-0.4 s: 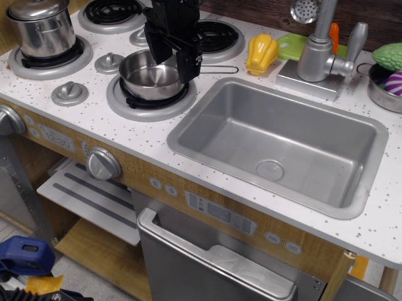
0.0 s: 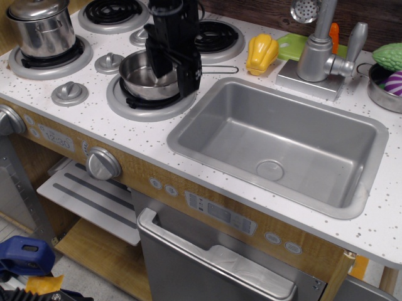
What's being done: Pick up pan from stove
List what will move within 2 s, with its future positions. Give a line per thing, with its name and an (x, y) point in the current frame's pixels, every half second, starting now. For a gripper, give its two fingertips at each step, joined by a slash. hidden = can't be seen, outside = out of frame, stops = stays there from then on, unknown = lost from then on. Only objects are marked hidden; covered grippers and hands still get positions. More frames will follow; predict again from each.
small steel pan: (155, 75) (154, 73) (153, 63) (151, 53) (150, 43)
black robot gripper: (161, 77)/(186, 95) (158, 78)/(181, 98) (159, 70)/(177, 88) (159, 62)/(173, 78) (159, 55)/(168, 68)

